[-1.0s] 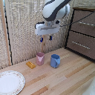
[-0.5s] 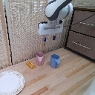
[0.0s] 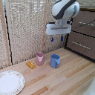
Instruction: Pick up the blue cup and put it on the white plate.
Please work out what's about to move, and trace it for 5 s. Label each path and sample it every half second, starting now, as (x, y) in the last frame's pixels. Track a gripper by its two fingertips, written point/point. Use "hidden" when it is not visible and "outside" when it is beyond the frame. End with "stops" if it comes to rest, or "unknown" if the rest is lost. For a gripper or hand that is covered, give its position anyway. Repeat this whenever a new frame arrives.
blue cup: (55, 61) (55, 61) (55, 61) (55, 61) (55, 61) (55, 61) (55, 59) (54, 56) (47, 52) (39, 49) (31, 45)
gripper: (61, 40)/(53, 41) (66, 44)/(58, 45) (67, 49)/(59, 50) (65, 55)/(56, 55) (65, 60)/(56, 60) (65, 61)/(57, 61) (61, 61)/(59, 61) (59, 57)/(59, 57) (55, 46)/(54, 46) (47, 40)/(47, 40) (37, 42)/(37, 42)

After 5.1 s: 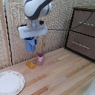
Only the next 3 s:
blue cup: (30, 45) (18, 51) (8, 60) (5, 71) (7, 78) (7, 78) (8, 79)
gripper: (35, 43)/(35, 43) (24, 49)/(23, 49) (12, 57)/(11, 57) (7, 71)/(6, 71) (10, 77)/(9, 78) (11, 77)/(8, 79) (14, 68)/(6, 72)

